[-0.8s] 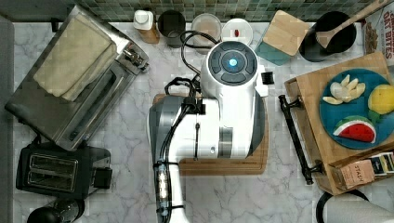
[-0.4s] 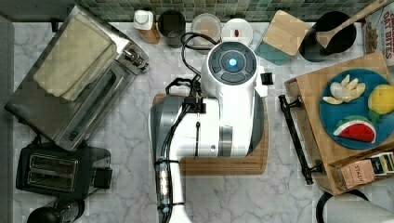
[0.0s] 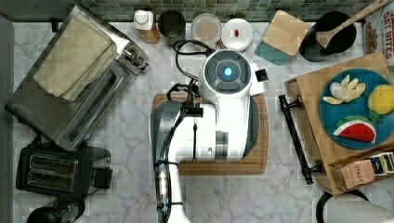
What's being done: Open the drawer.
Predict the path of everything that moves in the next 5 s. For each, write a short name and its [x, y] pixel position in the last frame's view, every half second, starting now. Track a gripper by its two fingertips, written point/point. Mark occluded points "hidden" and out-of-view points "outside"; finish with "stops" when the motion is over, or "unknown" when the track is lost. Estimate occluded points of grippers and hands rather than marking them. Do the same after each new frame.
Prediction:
wooden drawer with black handle: [344, 126] [344, 126] [344, 126] [344, 126] [344, 126] [344, 126] [344, 126] [343, 126] [342, 126] [339, 127] [326, 131]
robot gripper: [223, 92]/[223, 86] [243, 110]/[244, 104] [263, 128]/[265, 123] [283, 145]/[286, 139] [296, 152]/[298, 147] [300, 154]/[302, 149] [297, 150]/[300, 144] [295, 144]/[297, 139] [292, 141]/[295, 136] [289, 139]/[292, 134] [277, 144]/[279, 138]

